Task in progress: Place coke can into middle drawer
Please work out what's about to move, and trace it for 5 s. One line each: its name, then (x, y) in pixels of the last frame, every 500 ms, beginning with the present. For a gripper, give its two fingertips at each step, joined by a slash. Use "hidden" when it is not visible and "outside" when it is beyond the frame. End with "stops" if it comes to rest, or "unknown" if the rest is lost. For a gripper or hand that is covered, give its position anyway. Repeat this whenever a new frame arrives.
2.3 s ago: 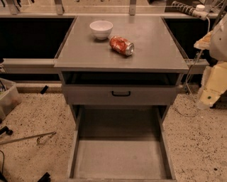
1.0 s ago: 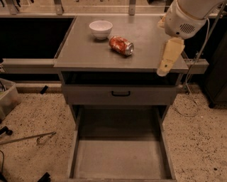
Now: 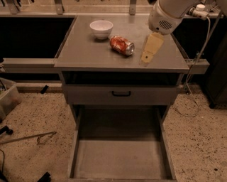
red coke can: (122, 45) (122, 45) (122, 45) (122, 45) (122, 45) (122, 45) (122, 45) (122, 45) (123, 45) (125, 44) (128, 43)
robot gripper: (143, 65)/(146, 23) (133, 59)/(139, 24) (123, 52)/(131, 25) (116, 48)/(125, 26) (112, 46)/(122, 26) (108, 45)/(119, 27) (107, 47)/(118, 30) (108, 49)/(119, 33) (111, 50)/(120, 36) (115, 50)/(122, 37) (119, 49)/(126, 36)

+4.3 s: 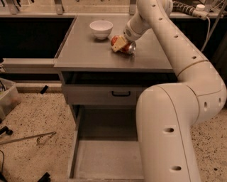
red coke can: (123, 45) (127, 44) (135, 45) (145, 47) (148, 51) (152, 58) (160, 68) (153, 93) (138, 113) (130, 124) (126, 131)
robot gripper: (113, 50)/(121, 38) (118, 49)/(125, 36) (125, 51)/(132, 37) (135, 55)/(141, 38) (139, 60)/(145, 42) (141, 67)/(147, 48) (147, 79)/(153, 56) (141, 103)/(148, 81) (129, 121)/(135, 103) (121, 131)/(127, 114) (118, 138)/(124, 121)

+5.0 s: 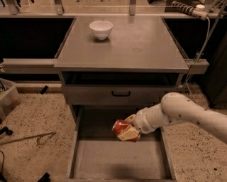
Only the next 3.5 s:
red coke can: (126, 131) (118, 142) (111, 145) (109, 145) (114, 145) stops
robot gripper: (118, 138)/(124, 121) (110, 148)/(116, 133) (104, 151)/(110, 137) (103, 150)/(109, 137) (107, 149)/(113, 138) stops

